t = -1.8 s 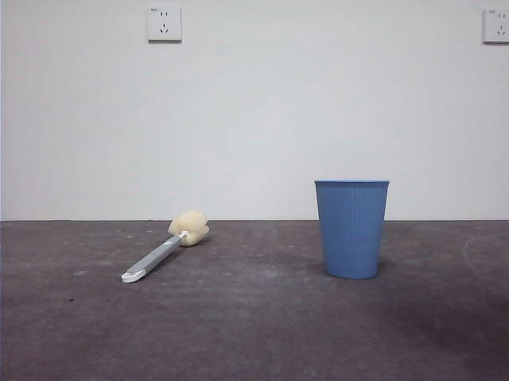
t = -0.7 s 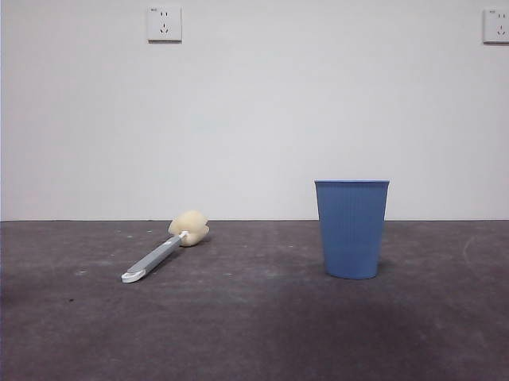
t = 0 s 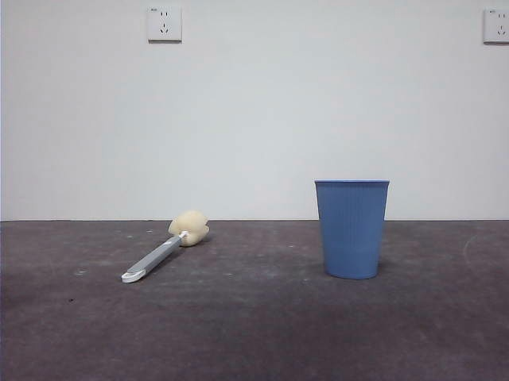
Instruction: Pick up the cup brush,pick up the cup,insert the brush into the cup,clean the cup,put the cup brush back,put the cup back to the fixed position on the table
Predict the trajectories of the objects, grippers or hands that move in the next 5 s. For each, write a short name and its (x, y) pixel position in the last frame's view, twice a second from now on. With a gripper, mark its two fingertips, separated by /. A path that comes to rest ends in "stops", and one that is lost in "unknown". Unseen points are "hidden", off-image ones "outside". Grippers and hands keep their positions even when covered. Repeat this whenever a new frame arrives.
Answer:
sponge cup brush with gray handle: (167, 246) (167, 246) (167, 246) (167, 246) (167, 246) (174, 244) (137, 89) (98, 43) (81, 55) (80, 57) (84, 58)
blue ribbed plastic cup: (352, 228) (352, 228) (352, 228) (352, 228) (352, 228) (352, 228) (352, 228) (352, 228) (352, 228) (354, 227) (359, 204)
left gripper: outside outside (50, 176)/(119, 160) (116, 241)/(180, 245) (130, 268)/(173, 274) (134, 263)/(150, 272) (84, 103)/(97, 107) outside outside outside outside
right gripper: outside outside outside outside outside outside (406, 84)/(475, 137) (365, 155)/(438, 183) (327, 215)/(397, 224) (321, 222)/(378, 228) (327, 202)/(377, 204)

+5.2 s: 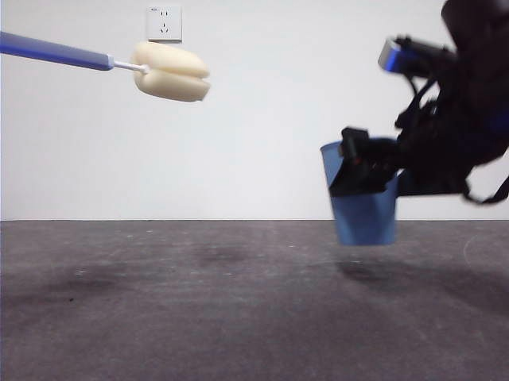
sponge cup brush with gray handle: (86, 59) (119, 102) (173, 81) (202, 111) (235, 134) (207, 145) (210, 125) (237, 149) (193, 122) (125, 47) (109, 45)
blue ribbed plastic cup: (361, 191) (441, 153) (411, 141) (411, 137) (378, 148) (375, 157) (374, 156) (374, 157) (372, 157) (387, 98) (438, 16)
left gripper: outside outside (0, 64)/(4, 68) (39, 95)/(48, 101) (110, 125)/(119, 131) (54, 126)/(64, 133) (70, 104)/(80, 110) (111, 141)/(121, 147) outside outside (6, 38)/(18, 40)
right gripper: (330, 191)/(380, 191) (439, 186)/(433, 154) (421, 183)/(401, 140) (421, 179)/(401, 135) (394, 196)/(367, 147) (391, 202)/(362, 152) (390, 202)/(361, 152) (389, 203)/(361, 153) (383, 203)/(361, 154) (379, 136)/(379, 100) outside

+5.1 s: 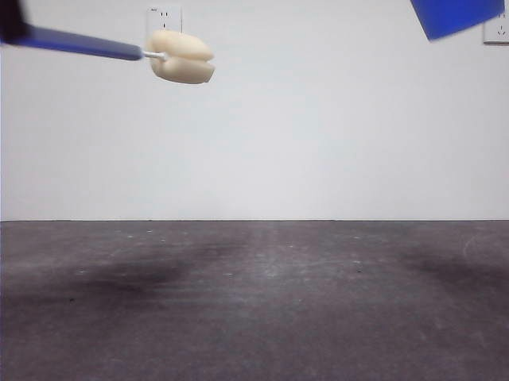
sponge cup brush with gray handle: (107, 48) (160, 127) (187, 228) (182, 251) stops
blue ribbed plastic cup: (449, 0) (416, 0) (432, 0) (442, 0) (412, 0) (368, 53) (364, 161) (355, 217) (356, 224) (359, 228) (359, 228)
left gripper: (6, 38)/(18, 40) (114, 139)/(133, 145) (150, 247)/(167, 256) (148, 274)/(166, 281) (134, 281)/(177, 284) (124, 200)/(194, 194) (97, 93)/(166, 77) (62, 21)/(131, 0) (61, 22)/(130, 0) (52, 28)/(119, 2) (46, 35)/(94, 11)
right gripper: outside outside outside outside outside (331, 48)/(390, 61) (332, 161)/(386, 165) (326, 216)/(375, 216) (327, 217)/(380, 218) (351, 170)/(420, 183) (419, 88)/(477, 125)

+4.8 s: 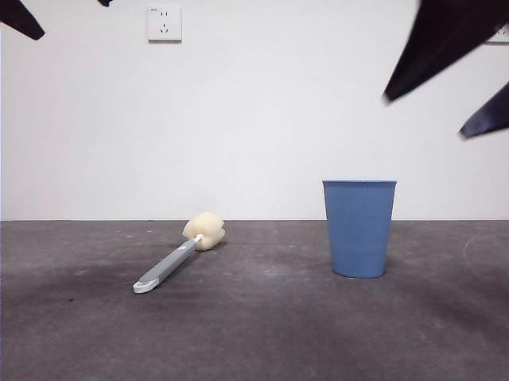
left gripper: (41, 36)/(107, 5) (53, 34)/(79, 18) outside outside outside outside outside outside outside outside outside
right gripper: (387, 98)/(462, 133) (459, 77)/(496, 114) (488, 69)/(507, 107) (488, 69)/(507, 107) (488, 69)/(507, 107) (487, 68)/(507, 106) (486, 66)/(507, 104) outside outside outside outside

